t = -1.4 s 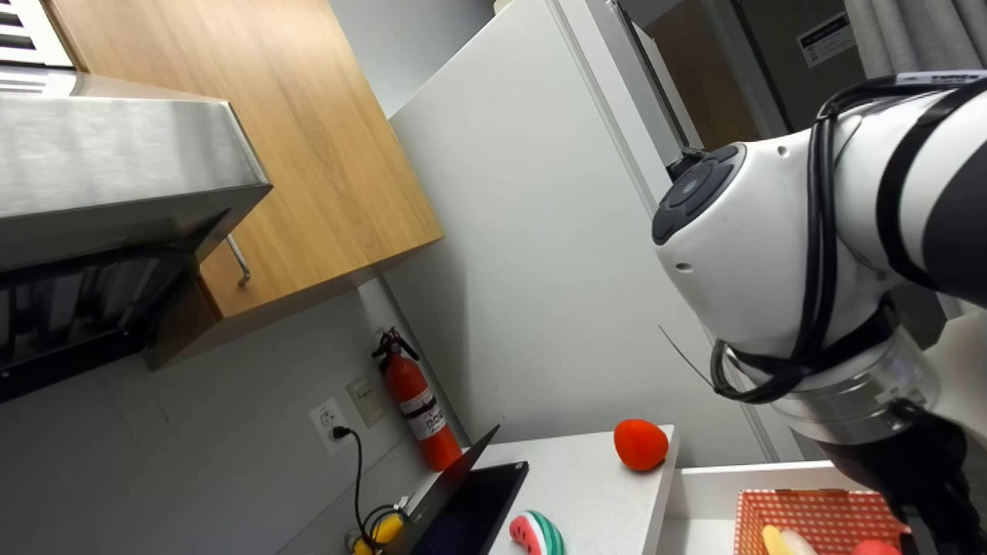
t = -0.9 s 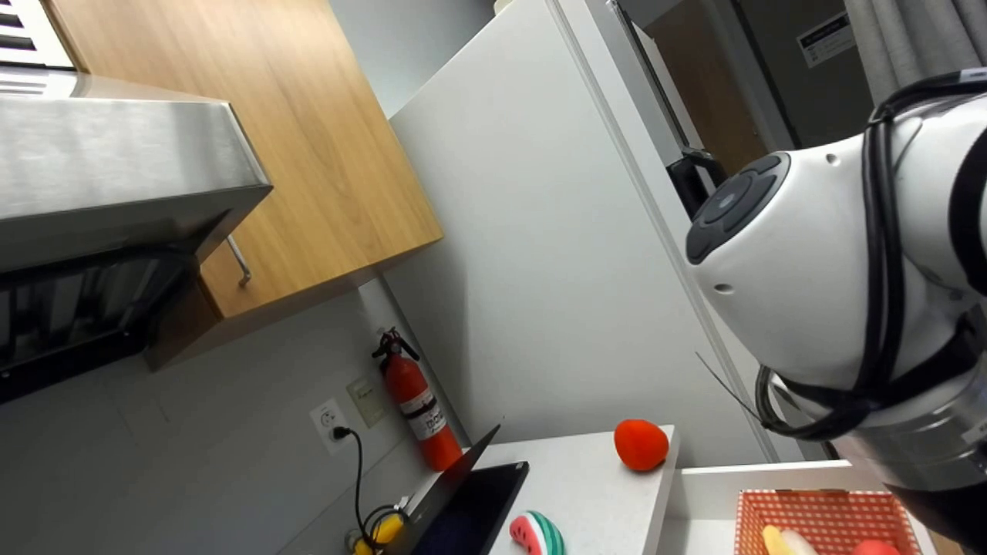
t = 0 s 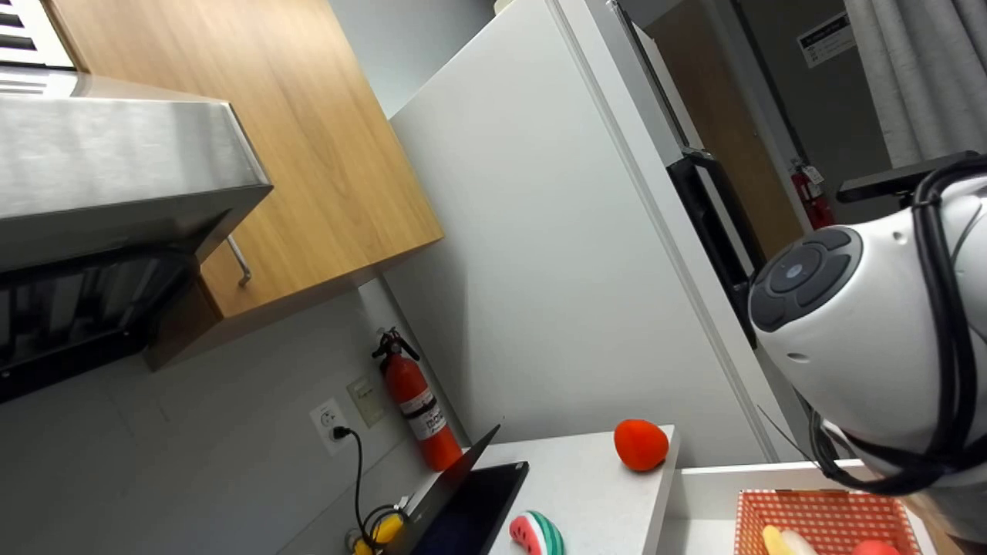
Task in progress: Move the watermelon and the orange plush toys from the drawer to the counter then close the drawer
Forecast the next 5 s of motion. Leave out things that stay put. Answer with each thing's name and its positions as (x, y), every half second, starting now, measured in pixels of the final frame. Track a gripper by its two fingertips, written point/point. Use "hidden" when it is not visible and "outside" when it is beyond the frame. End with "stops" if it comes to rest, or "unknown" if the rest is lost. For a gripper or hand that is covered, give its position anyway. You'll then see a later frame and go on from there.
white drawer with wooden front: (799, 527) (799, 527) (794, 527) (768, 527) (741, 527) (726, 527) (722, 527) (721, 527) (720, 527) (716, 527) (711, 527)

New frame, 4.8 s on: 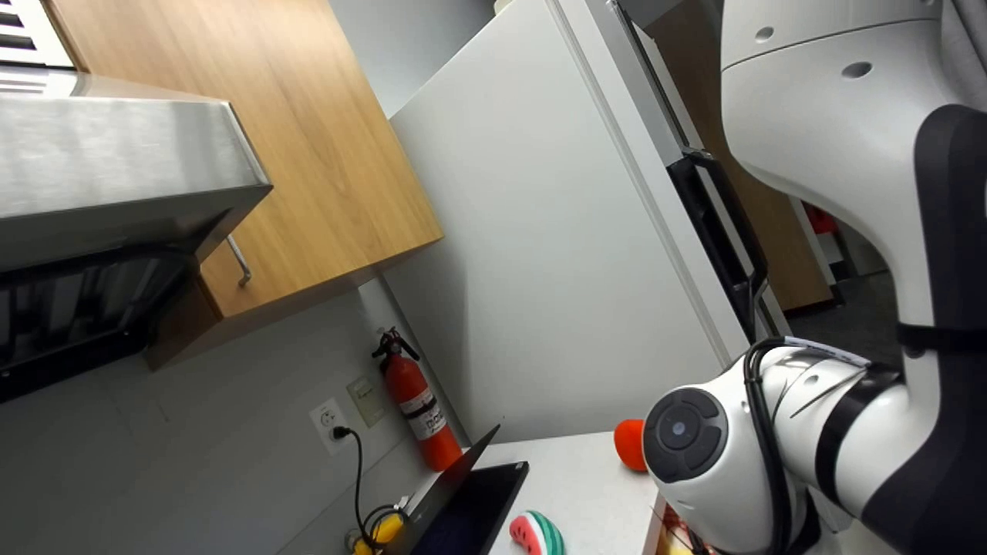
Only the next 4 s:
gripper: outside outside outside outside outside outside (760, 539)/(760, 539) (776, 493)/(774, 511) (788, 441)/(783, 510)

